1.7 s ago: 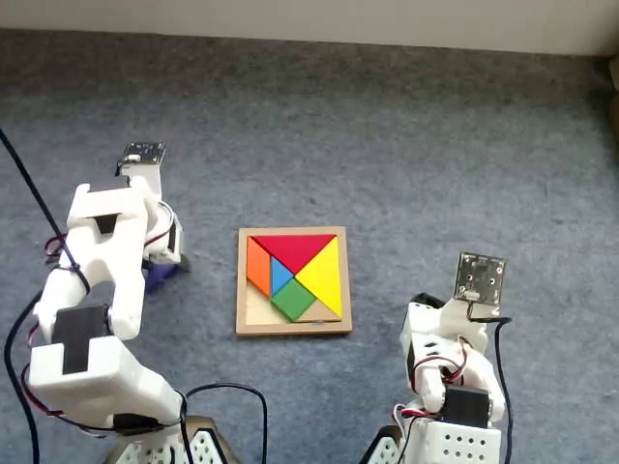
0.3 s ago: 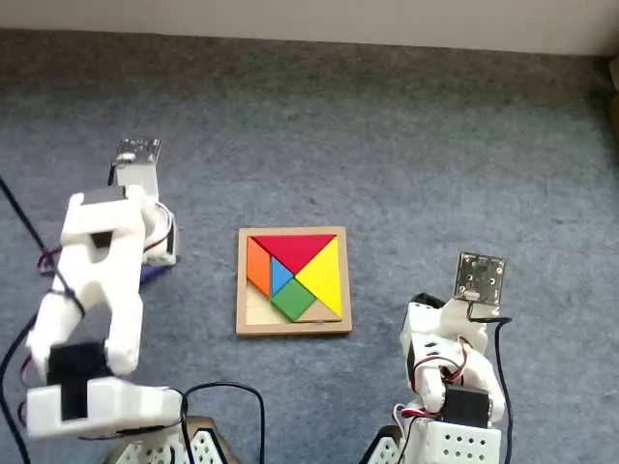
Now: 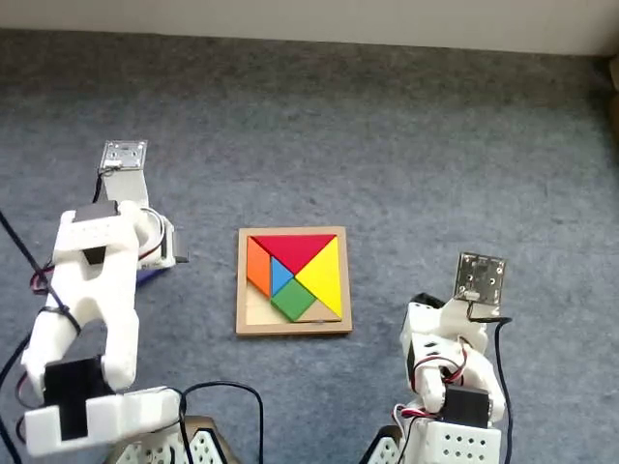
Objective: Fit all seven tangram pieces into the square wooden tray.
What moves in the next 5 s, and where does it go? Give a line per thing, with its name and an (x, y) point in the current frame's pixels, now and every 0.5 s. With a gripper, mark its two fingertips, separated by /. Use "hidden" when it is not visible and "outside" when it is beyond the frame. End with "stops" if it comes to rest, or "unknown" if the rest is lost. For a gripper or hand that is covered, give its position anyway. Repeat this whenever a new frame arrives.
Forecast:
purple triangle tangram piece: (143, 267) (140, 267) (140, 267) (147, 269) (147, 271) (138, 274) (151, 269) (185, 259) (219, 271) (253, 283) (270, 291)
left gripper: (131, 259)/(188, 260) (129, 260)/(185, 258) (129, 261)/(180, 258) (134, 263)/(172, 260) (133, 253)/(183, 261) (128, 266)/(175, 277) (145, 265)/(164, 269) (180, 253)/(197, 257) (213, 267)/(230, 268) (247, 281)/(263, 279) (263, 288)/(280, 283)

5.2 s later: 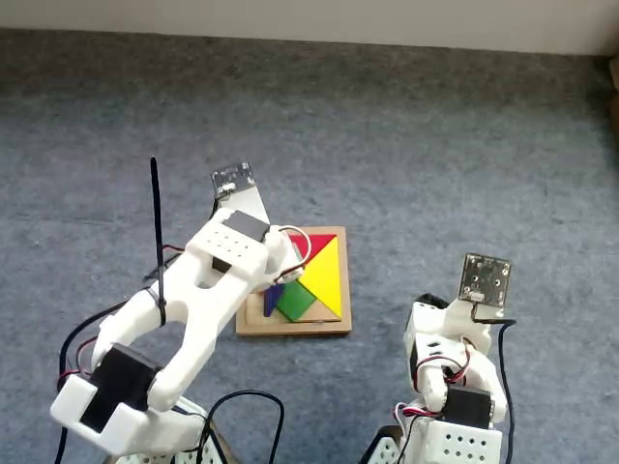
purple triangle tangram piece: (272, 293) (275, 295) (279, 296) (281, 289) (278, 278) (273, 270) (273, 270) (273, 270) (277, 280) (278, 290) (272, 297)
left gripper: (263, 288)/(281, 282) (264, 290)/(295, 284) (265, 291)/(309, 293) (257, 291)/(296, 310) (246, 284)/(274, 308) (238, 274)/(257, 291) (238, 268)/(258, 278) (243, 251)/(268, 255) (268, 266)/(286, 271) (276, 277)/(290, 282) (269, 287)/(283, 293)

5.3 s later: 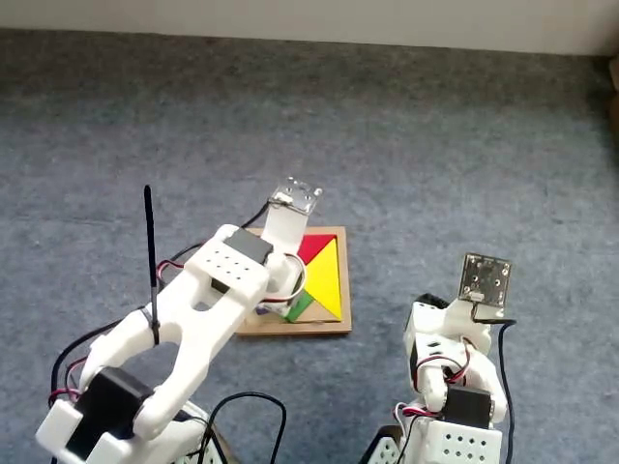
left gripper: (266, 291)/(280, 297) (259, 297)/(272, 305) (257, 298)/(270, 306) (252, 299)/(266, 307) (247, 300)/(262, 308) (236, 303)/(253, 309) (209, 308)/(226, 312) (181, 313)/(199, 314) (160, 322)/(180, 321) (161, 334)/(182, 334) (162, 343)/(183, 342)
right gripper: (421, 306)/(438, 310) (421, 306)/(438, 310) (421, 306)/(438, 310) (421, 306)/(438, 310) (421, 306)/(438, 310) (421, 306)/(438, 310) (421, 306)/(438, 310) (421, 306)/(438, 310) (421, 306)/(438, 310) (406, 324)/(424, 327) (403, 334)/(421, 336)

